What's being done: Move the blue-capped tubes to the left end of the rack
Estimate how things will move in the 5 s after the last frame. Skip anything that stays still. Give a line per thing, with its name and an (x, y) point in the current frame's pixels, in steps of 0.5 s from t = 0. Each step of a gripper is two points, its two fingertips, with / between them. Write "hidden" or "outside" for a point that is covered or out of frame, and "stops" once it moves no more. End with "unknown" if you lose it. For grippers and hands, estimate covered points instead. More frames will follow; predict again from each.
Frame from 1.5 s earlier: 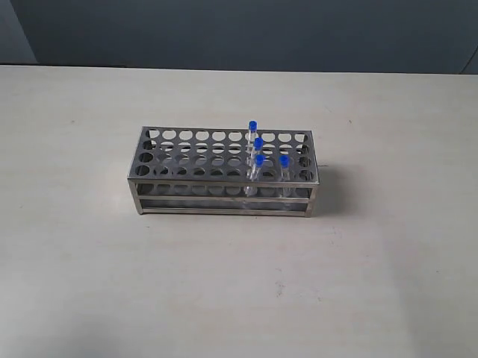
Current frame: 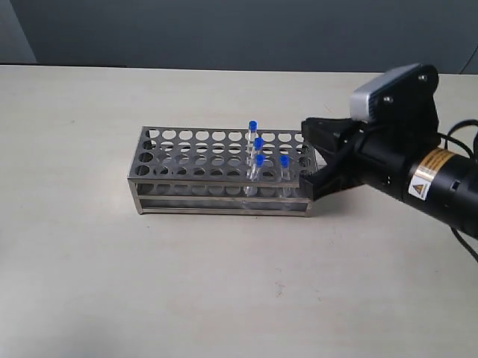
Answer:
blue-capped tube: (285, 178) (285, 178) (285, 178) (288, 174) (290, 127) (215, 65) (156, 91) (148, 114) (150, 125) (155, 143) (155, 145)
robot's right gripper: (304, 125)/(304, 125) (284, 165)/(308, 150) (263, 168)/(284, 153) (270, 165)/(277, 160) (282, 116)/(290, 111) (187, 25)/(196, 18) (134, 81)/(142, 76) (124, 92)/(132, 86) (134, 112)/(141, 106) (142, 131)/(161, 116) (196, 11)/outside

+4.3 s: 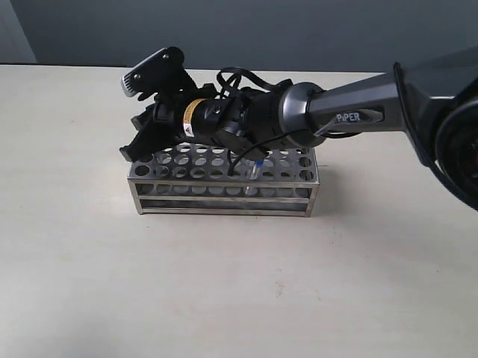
blue-capped tube: (253, 179) (253, 179) (253, 179) (253, 179) (253, 177) (256, 151) (206, 94) (151, 103) (150, 119) (150, 133) (151, 140)
robot's right gripper: (135, 122)/(149, 111) (149, 48)/(173, 33) (237, 86)/(262, 74) (249, 150)/(273, 140) (250, 166)/(258, 163) (251, 143)/(260, 139) (208, 65)/(218, 59) (139, 92)/(148, 85) (140, 104)/(148, 97) (137, 116)/(146, 110) (138, 127)/(146, 120)

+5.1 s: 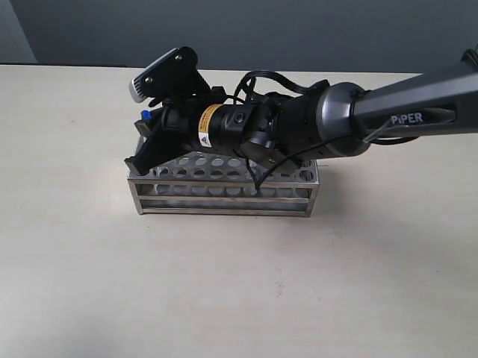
blue-capped tube: (151, 141) (150, 151) (150, 151) (150, 152) (150, 152) (150, 153) (150, 151) (150, 152) (149, 153) (149, 153) hidden
blue-capped tube: (253, 164) (253, 164) (253, 164) (253, 164) (253, 164) (253, 163) (252, 146) (232, 98) (158, 120) (148, 134) (144, 135)
robot's right gripper: (137, 127)/(147, 119) (140, 119)/(154, 108) (260, 105)/(277, 95) (246, 150)/(272, 135) (248, 155)/(273, 141) (243, 148)/(269, 135) (248, 144)/(255, 140) (218, 71)/(226, 66) (133, 93)/(141, 86) (129, 126)/(137, 119) (122, 116)/(129, 110)

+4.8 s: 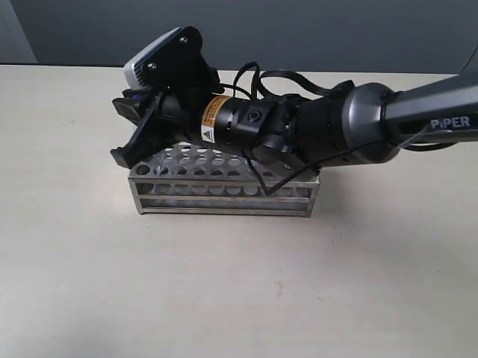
blue-capped tube: (142, 124) (147, 153) (148, 161) (149, 167) (149, 167) (149, 167) (149, 167) (149, 167) (149, 167) hidden hidden
blue-capped tube: hidden hidden hidden (252, 148) (253, 147) (253, 145) (256, 122) (183, 123) (146, 145) (140, 154) (139, 163)
robot's right gripper: (118, 105)/(126, 98) (128, 135)/(135, 128) (127, 151)/(148, 131) (184, 18)/(214, 1) (236, 109)/(260, 100) (244, 128)/(264, 121) (247, 101)/(256, 98) (180, 78)/(189, 73) (126, 126)/(135, 118) (120, 136)/(128, 129) (116, 147)/(124, 137)

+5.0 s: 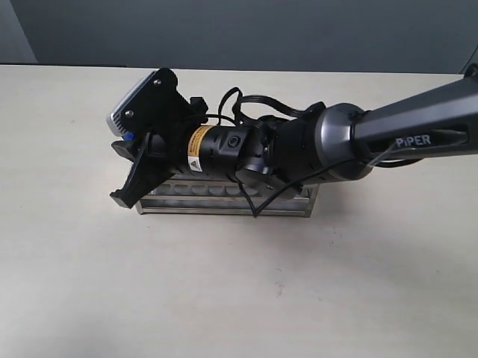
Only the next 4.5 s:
blue-capped tube: (139, 163) hidden (145, 180) stops
robot's right gripper: (116, 147)/(124, 137) (118, 137)/(136, 119) outside outside outside outside outside stops

